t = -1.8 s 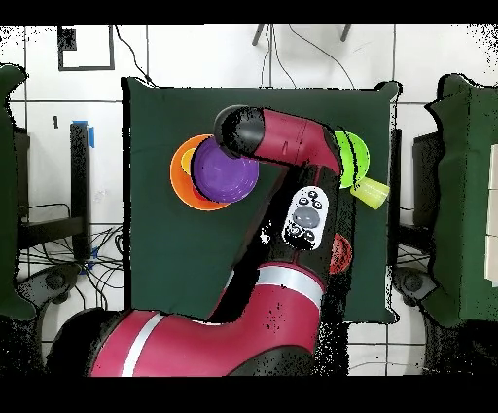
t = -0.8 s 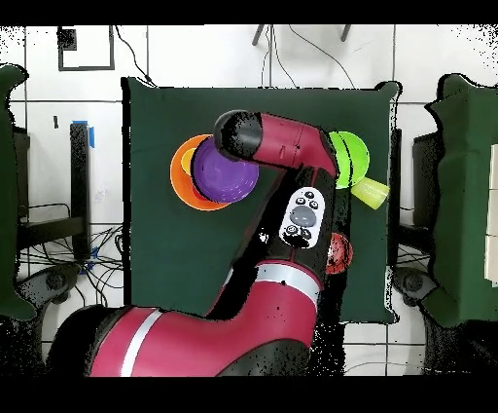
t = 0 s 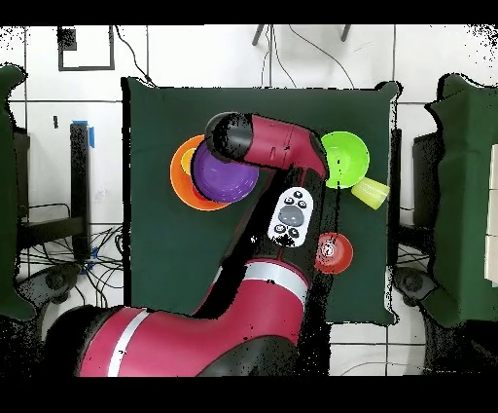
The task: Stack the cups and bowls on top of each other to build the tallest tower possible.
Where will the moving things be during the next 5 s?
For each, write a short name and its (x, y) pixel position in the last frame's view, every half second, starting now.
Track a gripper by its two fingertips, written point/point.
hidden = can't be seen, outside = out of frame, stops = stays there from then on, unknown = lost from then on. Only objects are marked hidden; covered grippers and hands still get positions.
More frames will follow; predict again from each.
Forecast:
gripper: (258, 134)/(265, 148) (253, 134)/(260, 148) (254, 134)/(261, 148) (255, 133)/(262, 147) (252, 135)/(259, 150) (255, 139)/(261, 153) (259, 144)/(265, 158) (268, 147)/(274, 161) (276, 147)/(281, 162) (275, 149)/(280, 163) (269, 152)/(274, 166)

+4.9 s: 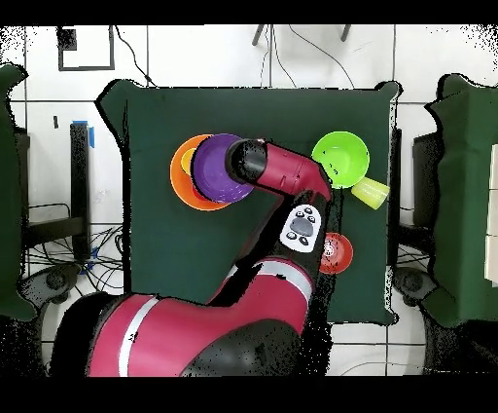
purple bowl: (225, 168) (221, 167) (219, 166) (219, 166) (217, 165) (215, 165) (214, 163) stops
gripper: (270, 152)/(275, 166) (257, 152)/(262, 165) (255, 151)/(261, 164) (255, 150)/(260, 164) (254, 150)/(259, 164) (252, 150)/(257, 164) stops

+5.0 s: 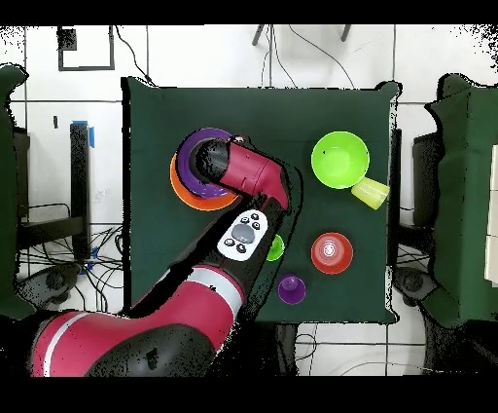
gripper: (250, 150)/(254, 164) (248, 150)/(253, 164) (248, 150)/(253, 164) (249, 149)/(254, 164) (258, 144)/(261, 159) (274, 137)/(277, 153) (280, 132)/(282, 149) (294, 137)/(296, 154) (305, 148)/(307, 164) (301, 148)/(305, 164) (291, 137)/(296, 154)

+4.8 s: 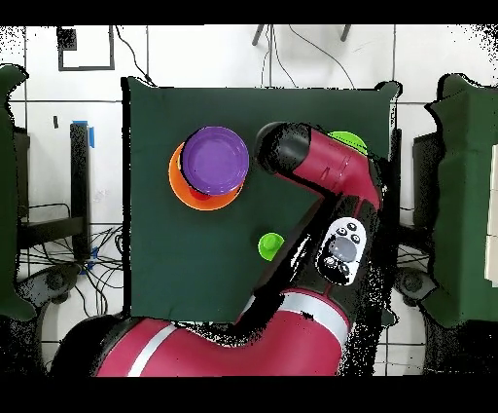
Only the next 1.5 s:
gripper: (300, 146)/(304, 162) (287, 136)/(292, 152) (284, 133)/(289, 149) (292, 134)/(297, 151)

